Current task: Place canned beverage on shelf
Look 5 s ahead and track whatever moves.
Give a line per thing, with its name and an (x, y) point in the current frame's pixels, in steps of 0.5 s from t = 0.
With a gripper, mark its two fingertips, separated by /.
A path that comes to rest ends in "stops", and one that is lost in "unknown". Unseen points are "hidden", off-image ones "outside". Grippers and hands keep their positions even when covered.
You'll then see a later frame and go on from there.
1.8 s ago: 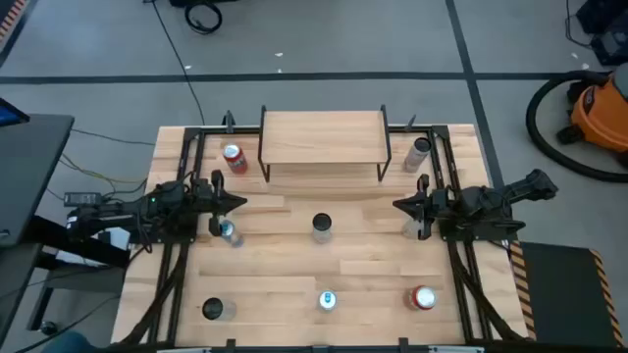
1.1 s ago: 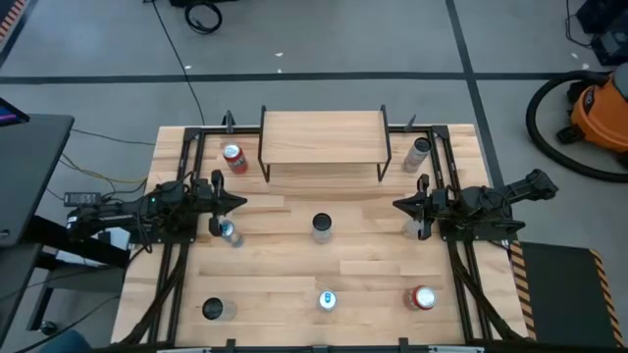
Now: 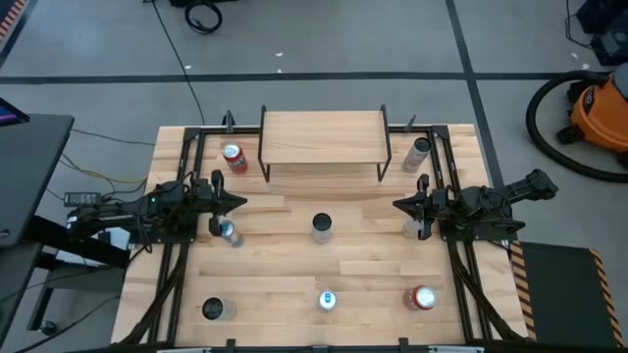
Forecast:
robot's left gripper: (248, 202)/(248, 202) (247, 200)/(247, 200) (246, 198)/(246, 198) (246, 189)/(246, 190) stops
robot's right gripper: (392, 204)/(392, 202) (392, 204)/(392, 202) (392, 203)/(392, 202) (392, 203)/(392, 202) (392, 203)/(392, 202) (392, 203)/(392, 202) (392, 203)/(392, 202) (392, 203)/(392, 202) (395, 200)/(395, 199) (395, 198)/(396, 197) (396, 195)/(397, 190)

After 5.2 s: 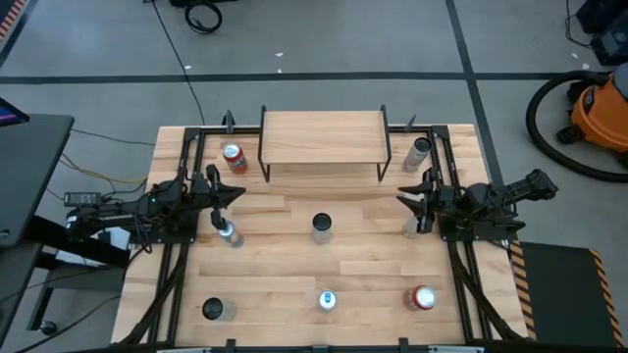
robot's right gripper: (396, 196)/(397, 188) (395, 199)/(397, 187) (400, 194)/(401, 182) (404, 189)/(405, 177) (404, 185)/(406, 174) (404, 192)/(405, 179) (402, 200)/(403, 175) (406, 196)/(406, 173) (408, 192)/(407, 170) (413, 186)/(412, 165) (414, 189)/(414, 165)

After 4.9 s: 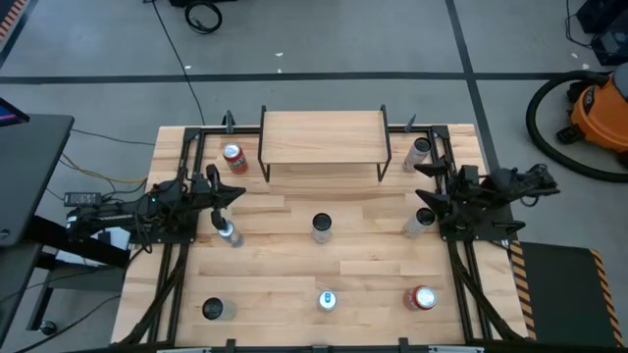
clear bottle with black cap: (418, 223) (418, 223) (418, 223) (418, 223) (418, 223) (418, 223) (418, 223) (418, 223) (418, 223) (407, 215) (392, 206)
robot's right gripper: (415, 190)/(413, 166) (408, 195)/(409, 170) (406, 198)/(408, 172) (416, 214)/(416, 192) (410, 221)/(411, 197) (419, 218)/(426, 196) (419, 230)/(426, 209) (416, 232)/(424, 210) (418, 232)/(425, 211) (418, 230)/(424, 214) (402, 228)/(408, 213)

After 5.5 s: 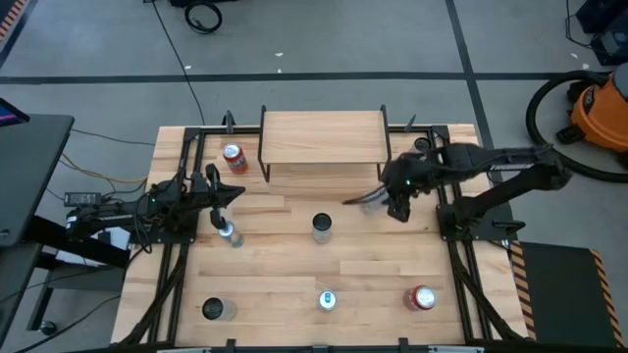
clear bottle with black cap: (378, 196) (377, 154) (373, 128) (374, 123) (375, 117) stops
robot's right gripper: (383, 201)/(388, 184) (378, 162)/(384, 145) (374, 133)/(379, 116) (375, 118)/(381, 101) (375, 120)/(380, 104) (374, 124)/(380, 108) (375, 123)/(382, 106) (376, 121)/(383, 105) (376, 121)/(383, 104) (372, 121)/(379, 103) (370, 121)/(376, 104)

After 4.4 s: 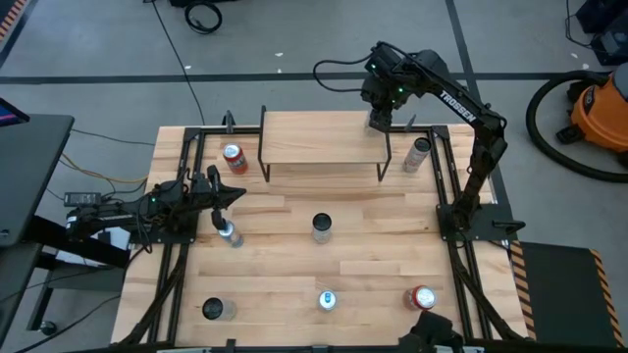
robot's right gripper: (374, 120)/(380, 102) (370, 121)/(377, 104) (369, 121)/(376, 104) (369, 121)/(375, 103) (368, 117)/(375, 97) (363, 112)/(371, 92) (361, 106)/(370, 85) (382, 111)/(391, 93) (384, 117)/(389, 110) (381, 120)/(382, 118) (382, 114)/(383, 113)

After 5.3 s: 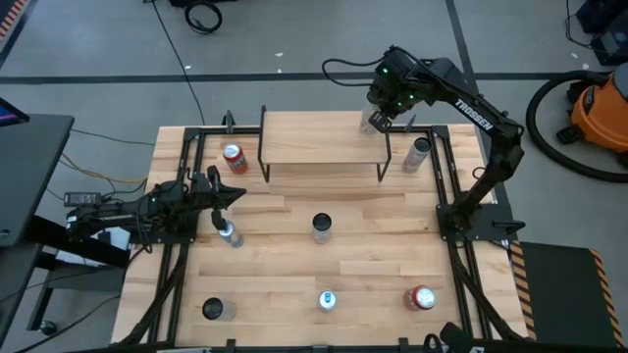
robot's left gripper: (247, 192)/(247, 192) (247, 192)/(247, 192) (246, 191)/(246, 191) (245, 189)/(245, 189) (244, 187)/(245, 187) (244, 186)/(244, 187) (244, 182)/(245, 192) stops

